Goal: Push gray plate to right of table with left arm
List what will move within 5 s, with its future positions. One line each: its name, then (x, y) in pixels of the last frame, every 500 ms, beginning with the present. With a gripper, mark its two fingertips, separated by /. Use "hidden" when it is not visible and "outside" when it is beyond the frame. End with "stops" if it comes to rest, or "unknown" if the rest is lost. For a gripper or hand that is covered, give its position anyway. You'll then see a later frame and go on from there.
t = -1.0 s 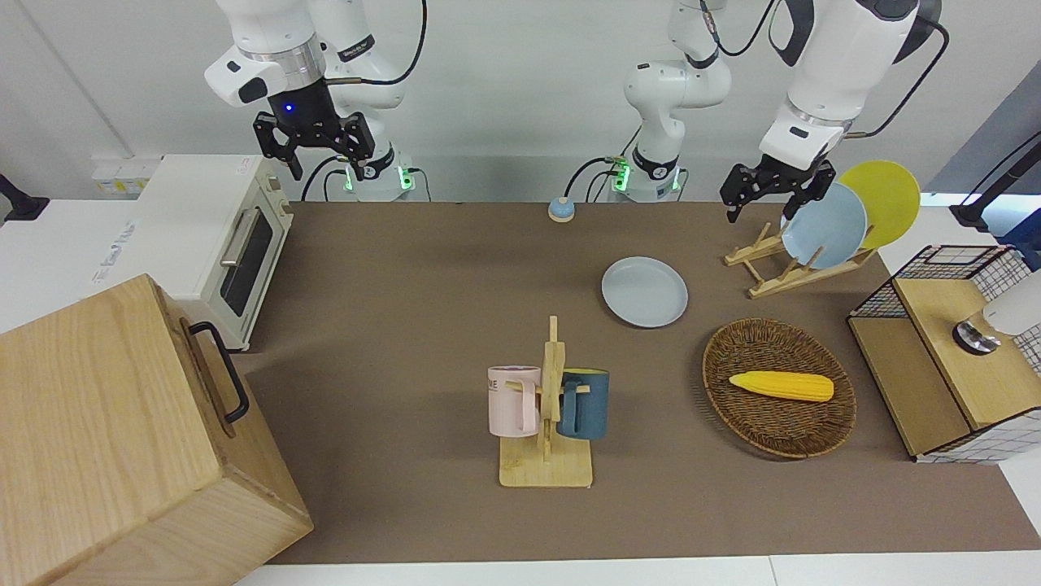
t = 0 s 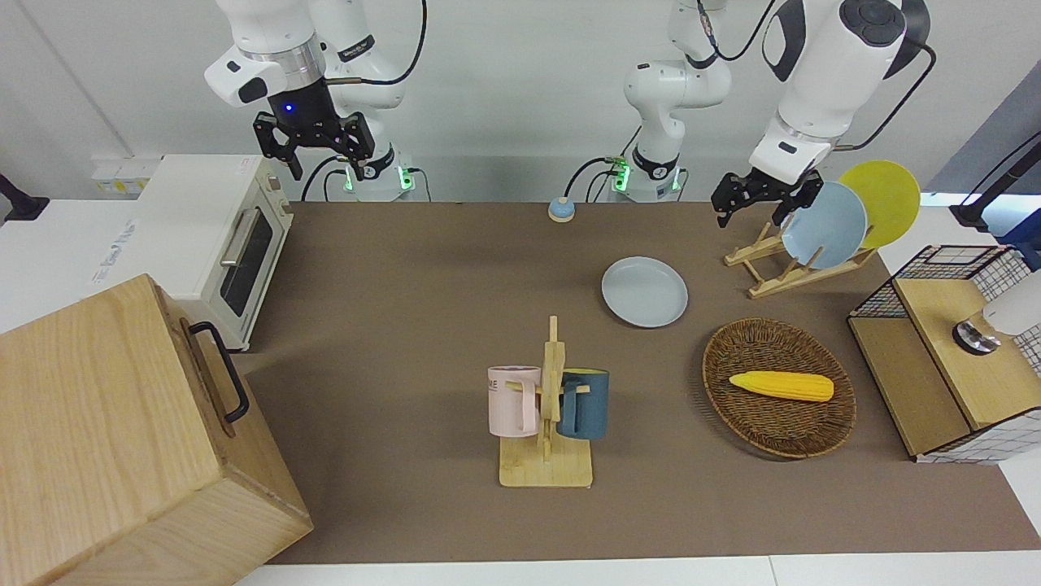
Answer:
gray plate: (644, 291) (644, 291) (644, 291) (644, 291) (644, 291) (644, 291) (644, 291) (639, 286) (628, 284) (604, 284) (573, 283)
robot's left gripper: (723, 223)/(773, 221) (707, 242)/(754, 240) (698, 251)/(741, 249) (685, 263)/(723, 259) (665, 265)/(699, 262) (660, 271)/(687, 269) (663, 274)/(680, 272) (672, 276)/(673, 276) (668, 276)/(669, 276) (639, 275)/(641, 274) (607, 272)/(608, 272)

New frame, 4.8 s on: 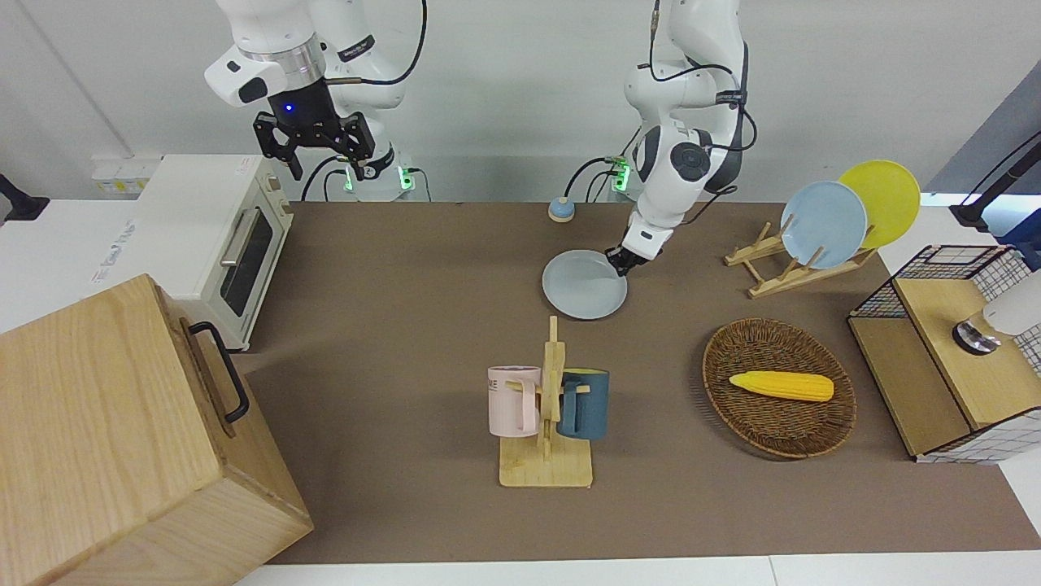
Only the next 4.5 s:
gray plate: (584, 283) (558, 283) (535, 283) (513, 282) (491, 283) (472, 288) (463, 291) stops
robot's left gripper: (619, 273)/(620, 272) (594, 272)/(595, 272) (571, 272)/(572, 271) (540, 267)/(541, 266) (528, 269)/(529, 269) (504, 273)/(506, 272) (485, 279)/(500, 275) (485, 277)/(515, 266) (570, 276)/(605, 266) (661, 265)/(700, 256)

